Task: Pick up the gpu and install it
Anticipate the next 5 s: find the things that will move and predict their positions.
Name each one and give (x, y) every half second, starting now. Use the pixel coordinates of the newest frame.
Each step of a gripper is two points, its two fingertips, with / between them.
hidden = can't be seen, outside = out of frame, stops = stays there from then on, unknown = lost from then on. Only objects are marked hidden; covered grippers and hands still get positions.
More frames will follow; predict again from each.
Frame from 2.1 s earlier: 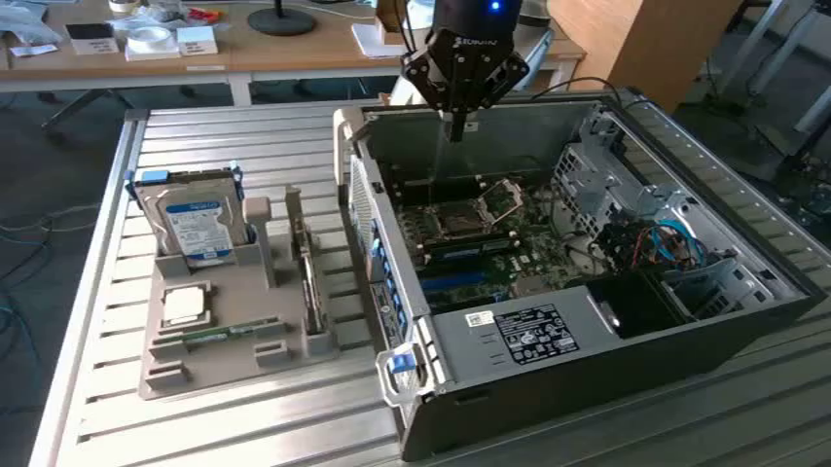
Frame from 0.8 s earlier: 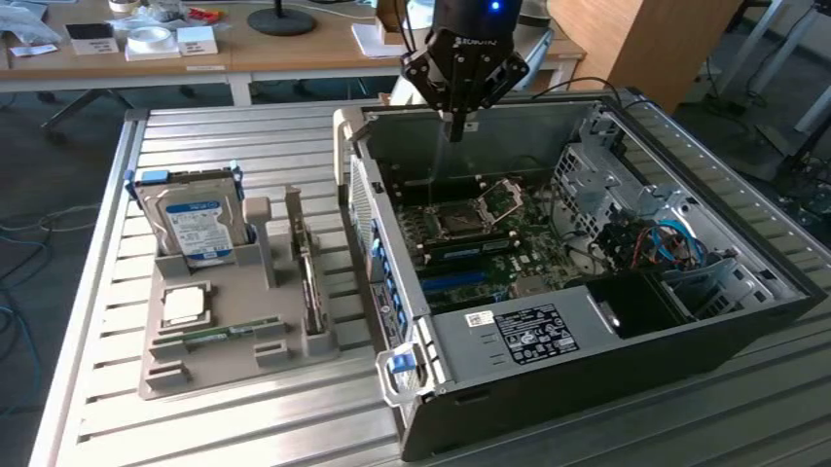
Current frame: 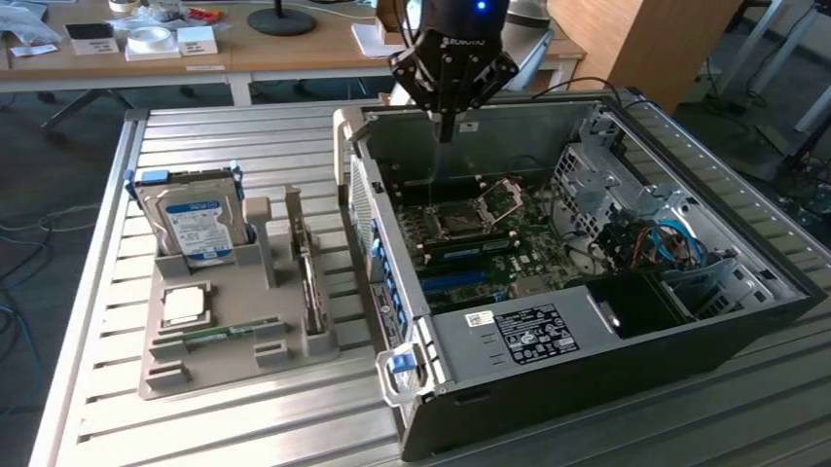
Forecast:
gripper: (442, 138)/(441, 138) (436, 139)/(436, 139) (432, 139)/(432, 139) (431, 139)/(430, 139) (430, 139)/(430, 139) (429, 140)/(428, 140) (428, 140)/(427, 140) (426, 140)/(425, 140) stops

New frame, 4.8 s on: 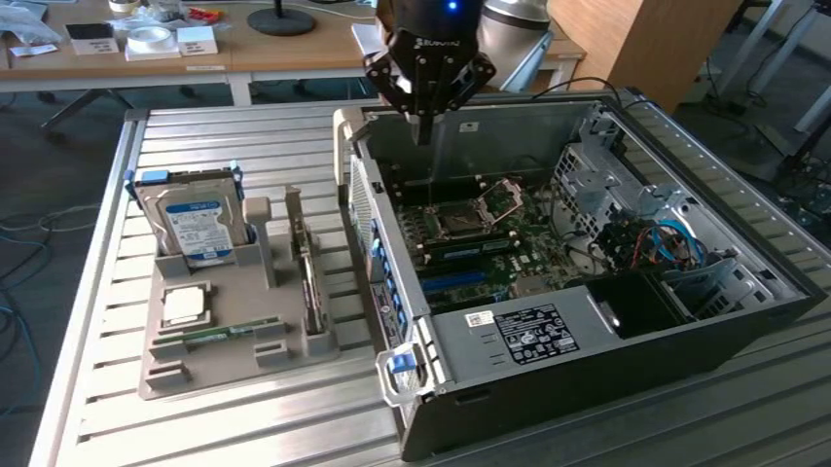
gripper: (421, 140)/(420, 140) (419, 141)/(418, 141) (416, 141)/(416, 141) (414, 141)/(413, 141) (414, 141)/(413, 141) (411, 141)/(410, 142) (408, 142)/(408, 142) (403, 142)/(402, 142) (397, 143)/(396, 143) (391, 143)/(391, 143) (385, 144)/(384, 144)

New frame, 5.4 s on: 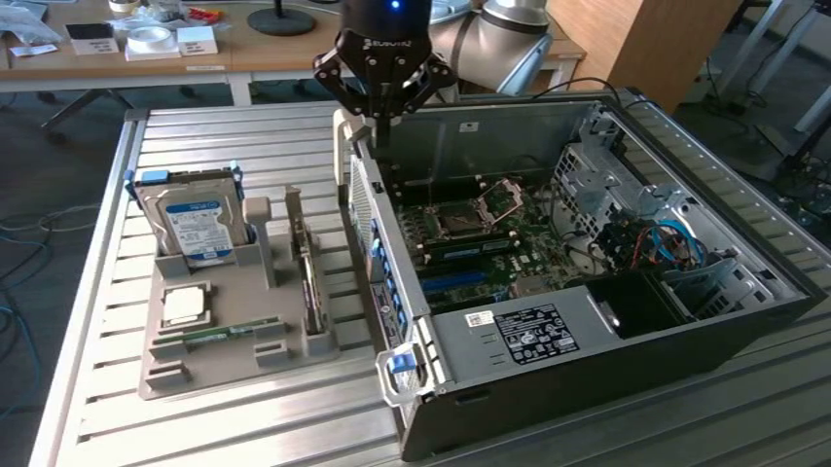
gripper: (380, 144)/(380, 144) (375, 144)/(374, 144) (368, 145)/(368, 145) (364, 145)/(363, 145) (359, 146)/(359, 146) (354, 146)/(353, 146) (348, 146)/(348, 146) (343, 145)/(342, 145) (338, 145)/(337, 145) (331, 145)/(330, 146) (323, 146)/(322, 146)

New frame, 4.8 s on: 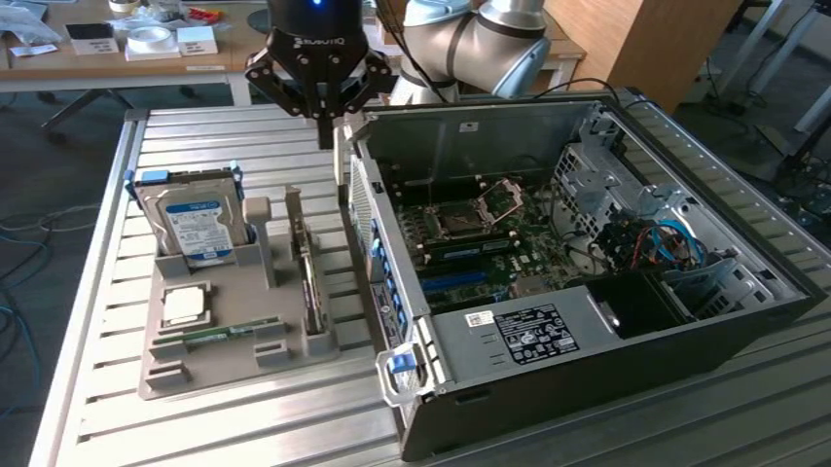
gripper: (326, 146)/(325, 146) (318, 146)/(318, 146) (312, 147)/(311, 147) (306, 147)/(305, 147) (303, 147)/(303, 147) (303, 147)/(302, 147) (303, 149)/(303, 149) (304, 149)/(303, 149) stops

